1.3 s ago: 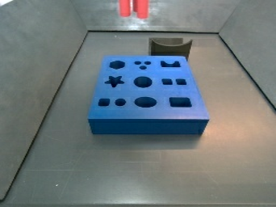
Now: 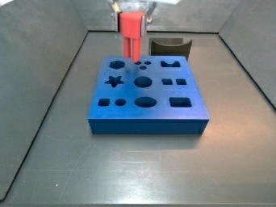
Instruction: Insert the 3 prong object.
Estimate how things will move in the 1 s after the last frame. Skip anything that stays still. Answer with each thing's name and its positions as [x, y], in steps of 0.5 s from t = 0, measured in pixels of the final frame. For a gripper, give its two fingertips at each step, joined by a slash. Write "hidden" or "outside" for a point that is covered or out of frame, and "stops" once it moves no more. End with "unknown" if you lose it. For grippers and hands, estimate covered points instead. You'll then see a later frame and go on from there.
red three-prong object: [132, 34] [140, 39] [142, 47]
robot gripper: [117, 32]/[144, 35] [128, 34]/[149, 41] [130, 43]/[151, 51]

